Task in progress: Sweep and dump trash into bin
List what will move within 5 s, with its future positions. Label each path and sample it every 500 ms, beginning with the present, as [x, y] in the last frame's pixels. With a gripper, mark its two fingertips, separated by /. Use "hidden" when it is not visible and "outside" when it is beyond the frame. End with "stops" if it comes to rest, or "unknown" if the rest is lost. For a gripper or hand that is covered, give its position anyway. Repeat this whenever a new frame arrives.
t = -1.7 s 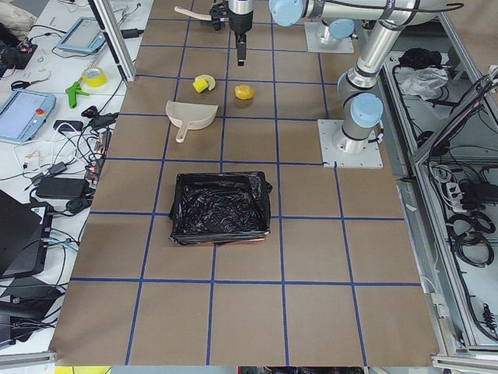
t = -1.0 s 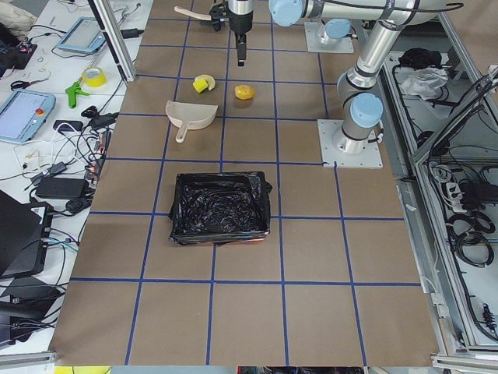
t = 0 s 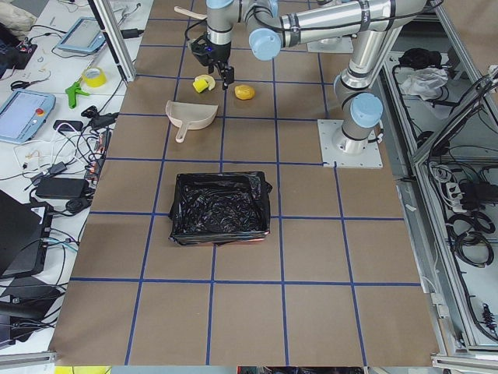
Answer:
beige hand brush with black bristles: [203, 17] [203, 17] [203, 17] [203, 17] [203, 17] [203, 17] [202, 17] [201, 16] [200, 15] [200, 24] [199, 38]
robot's left gripper: [224, 90]/[211, 75] [219, 103]/[200, 94] [207, 113]/[188, 104] [194, 123]/[176, 115] [189, 130]/[171, 123] [189, 133]/[171, 128] [185, 133]/[176, 131] [183, 133]/[175, 132] [184, 123]/[177, 121] [188, 123]/[181, 122] [188, 125]/[181, 125]
robot's right gripper: outside [181, 5]/outside [181, 13]/[185, 5] [183, 18]/[186, 11] [184, 18]/[186, 13] [185, 19]/[187, 14] [186, 20]/[188, 15] [186, 18]/[187, 15] [185, 16]/[186, 13] [180, 19]/[181, 16] [183, 36]/[184, 33]

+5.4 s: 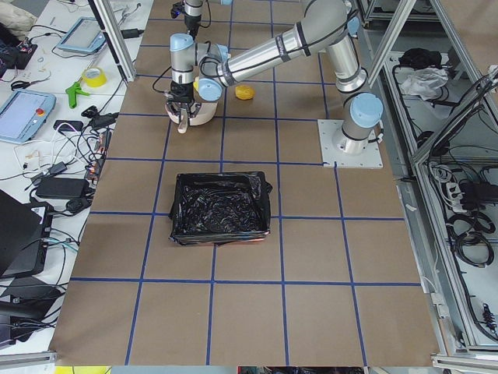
beige dustpan: [191, 112] [191, 112] [191, 112] [191, 112] [191, 112] [191, 112] [191, 111] [192, 109] [201, 112] [210, 114] [219, 115]
beige hand brush with black bristles: [198, 49] [199, 55] [198, 62] [196, 68] [194, 75] [193, 80] [194, 73] [199, 53] [220, 54] [234, 57] [238, 65]
yellow sponge piece: [200, 85] [200, 85] [199, 87] [196, 93] [193, 99] [186, 105] [179, 107] [180, 105] [188, 108] [197, 110] [207, 111]
pale croissant: [207, 81] [207, 81] [206, 83] [203, 89] [200, 95] [194, 101] [189, 103] [189, 102] [197, 105] [206, 107] [216, 108]
robot's left gripper: [188, 126]/[181, 125] [188, 126]/[181, 125] [188, 126]/[181, 125] [188, 126]/[181, 125] [188, 126]/[181, 125] [188, 126]/[181, 125] [188, 126]/[181, 125] [189, 122]/[182, 121] [196, 122]/[189, 121] [209, 131]/[201, 130] [221, 131]/[213, 130]
robot's right gripper: [189, 49]/[191, 47] [190, 56]/[192, 54] [188, 62]/[190, 59] [183, 68]/[185, 65] [177, 74]/[179, 72] [174, 81]/[177, 79] [176, 79]/[179, 77] [184, 55]/[187, 53] [207, 50]/[209, 48] [222, 56]/[224, 53] [227, 64]/[230, 61]

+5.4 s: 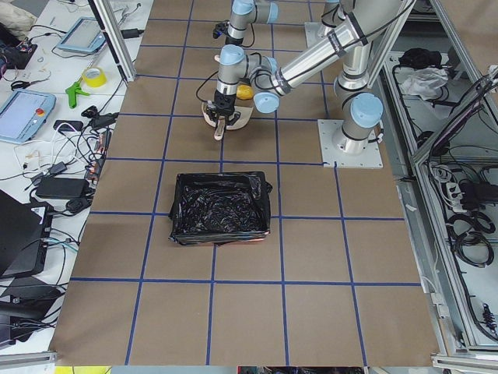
beige dustpan: [227, 116] [228, 114] [229, 113] [230, 111] [231, 111] [232, 111] [233, 110] [232, 107] [230, 100] [217, 94] [210, 97]
beige hand brush with black bristles: [242, 70] [236, 77] [231, 84] [227, 89] [228, 87] [230, 85] [230, 82] [227, 71] [218, 47] [212, 29] [208, 17]
yellow sponge piece: [216, 111] [216, 110] [216, 108] [216, 107] [216, 107] [217, 107] [218, 106] [218, 103] [215, 95] [201, 88] [192, 90]
pale croissant: [224, 108] [224, 107] [224, 106] [224, 104] [225, 104] [225, 104] [226, 103] [227, 102] hidden hidden [200, 81]
orange-yellow bread roll: [244, 92] [243, 96] [242, 100] [241, 104] [242, 104] [243, 104] [244, 103] [244, 100] [241, 94] [229, 89] [222, 94]
robot's left gripper: [224, 132]/[217, 130] [227, 129]/[219, 127] [228, 127]/[221, 125] [230, 128]/[223, 126] [230, 128]/[223, 126] [230, 127]/[223, 126] [232, 127]/[225, 126] [233, 127]/[226, 125] [231, 120]/[224, 119] [219, 112]/[212, 111] [210, 117]/[201, 117]
robot's right gripper: [226, 70]/[228, 67] [222, 74]/[225, 72] [215, 81]/[218, 79] [208, 85]/[212, 83] [210, 85]/[213, 82] [212, 81]/[215, 78] [213, 81]/[216, 78] [211, 69]/[213, 66] [204, 48]/[206, 45] [194, 27]/[195, 24] [190, 18]/[191, 16]

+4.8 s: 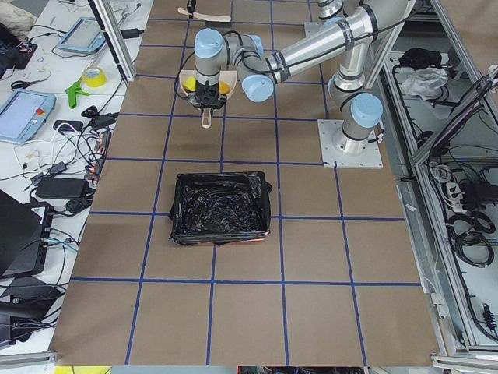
beige dustpan: [208, 90] [214, 113] [221, 136] [226, 164] [229, 194] [230, 210] [229, 218] [229, 220] [229, 222] [226, 219] [220, 216]
yellow sponge piece: [191, 83] [195, 105] [199, 127] hidden hidden hidden hidden hidden [216, 204] stops
pale croissant: [200, 81] hidden hidden hidden hidden hidden [218, 207] [220, 208] [221, 209] [221, 207] [228, 208]
orange-yellow bread roll: [220, 87] [227, 111] [234, 135] [237, 162] [236, 192] [234, 207] [233, 211] [233, 204] [232, 197] stops
robot's left gripper: [211, 114]/[203, 114] [211, 130]/[202, 130] [219, 165]/[209, 163] [220, 200]/[210, 196] [213, 222]/[204, 218] [208, 240]/[198, 236] [204, 240]/[195, 235] [194, 232]/[185, 228] [196, 232]/[188, 228] [198, 229]/[191, 225] [186, 219]/[179, 216]
robot's right gripper: [191, 20]/[192, 17] [190, 17]/[191, 15] [191, 18]/[192, 15] [192, 19]/[192, 16] [193, 20]/[193, 17] [193, 21]/[194, 15] [194, 15]/[196, 6] [200, 5]/outside outside outside outside

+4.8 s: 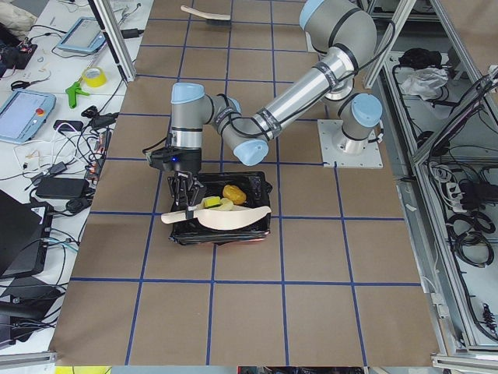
beige dustpan: [223, 217] [213, 216] [207, 210] [212, 178] [212, 138] [208, 110] [203, 113] [197, 115] [193, 116] stops
yellow sponge piece: [212, 203] [220, 202] hidden [219, 214] stops
pale croissant: [220, 205] [246, 213] stops
robot's left gripper: [189, 220]/[183, 216] [178, 217]/[171, 213] [173, 210]/[166, 206] [176, 182]/[169, 177] [189, 138]/[180, 134] [195, 121]/[186, 119] [192, 125]/[184, 124] [189, 133]/[181, 132] stops

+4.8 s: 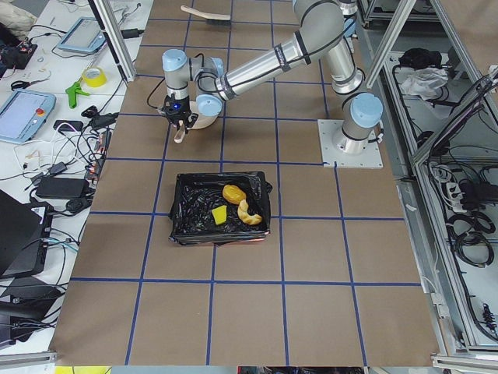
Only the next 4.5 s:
robot's left gripper: [186, 133]/[179, 132] [187, 134]/[180, 133] [187, 134]/[180, 133] [189, 133]/[177, 131] [189, 123]/[170, 117] [190, 102]/[175, 89] [207, 87]/[200, 73] [221, 73]/[217, 60] [224, 71]/[222, 57] [224, 65]/[223, 49]

